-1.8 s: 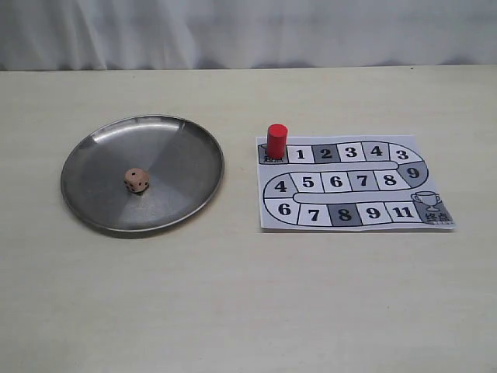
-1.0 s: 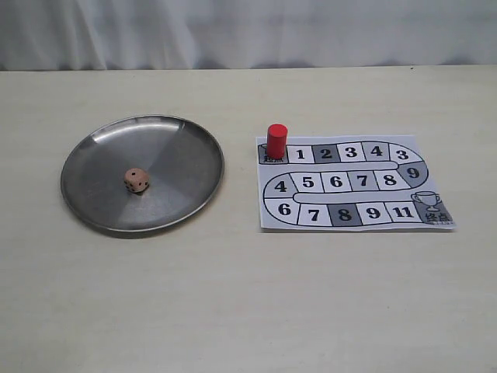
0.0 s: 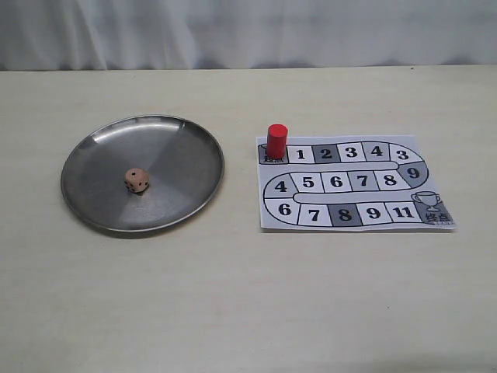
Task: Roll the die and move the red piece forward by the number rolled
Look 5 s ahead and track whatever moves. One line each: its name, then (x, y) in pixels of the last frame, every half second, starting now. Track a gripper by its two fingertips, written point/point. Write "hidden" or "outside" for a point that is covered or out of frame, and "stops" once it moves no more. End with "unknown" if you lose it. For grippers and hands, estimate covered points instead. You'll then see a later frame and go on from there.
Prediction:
wooden die: (137, 180) (137, 180) (137, 180) (189, 175) (249, 168) (309, 162) (327, 204) (337, 265) (339, 274) stops
robot's right gripper: outside (338, 146)/(341, 145) (143, 152)/(187, 131) (131, 182)/(152, 171) (221, 76)/(245, 63) (305, 159)/(326, 154) (294, 175)/(337, 165) (332, 119)/(340, 117) (369, 196)/(372, 196) (358, 310)/(362, 309) (357, 320)/(360, 318)

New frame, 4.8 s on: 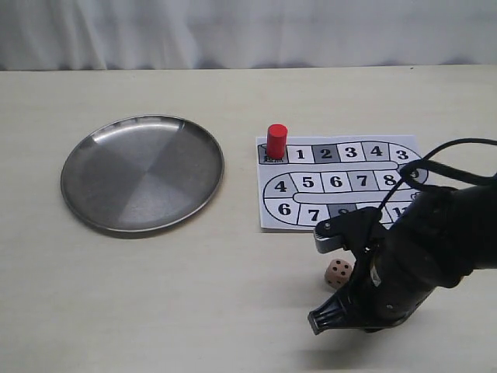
red cylindrical game piece: (276, 141) (276, 141) (276, 141) (276, 141) (276, 141) (276, 139) (281, 126) (306, 121) (303, 142) (312, 91) (328, 128)
robot's right gripper: (359, 322)/(363, 321) (354, 317)/(358, 316) (278, 163)/(303, 153) (254, 132)/(301, 123) (267, 131)/(289, 127) (266, 130)/(288, 126) (267, 109)/(290, 106) (294, 107)/(317, 104) (292, 131)/(314, 128) (301, 77)/(325, 74) (320, 110)/(343, 107)

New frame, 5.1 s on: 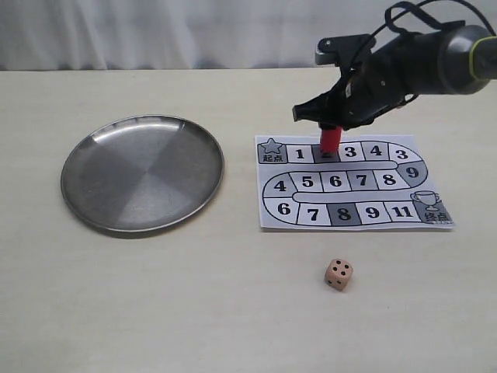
red cylindrical game piece: (331, 136) (331, 142) (344, 106) (352, 137) (366, 130) (382, 113) (380, 141) stops
robot's right gripper: (320, 121)/(343, 118) (320, 131)/(343, 128) (333, 90)/(358, 88) (343, 129)/(366, 128) (348, 116)/(372, 114) (372, 98)/(397, 98) (370, 129)/(393, 130) (368, 128)/(390, 129) (363, 128)/(406, 131) outside outside

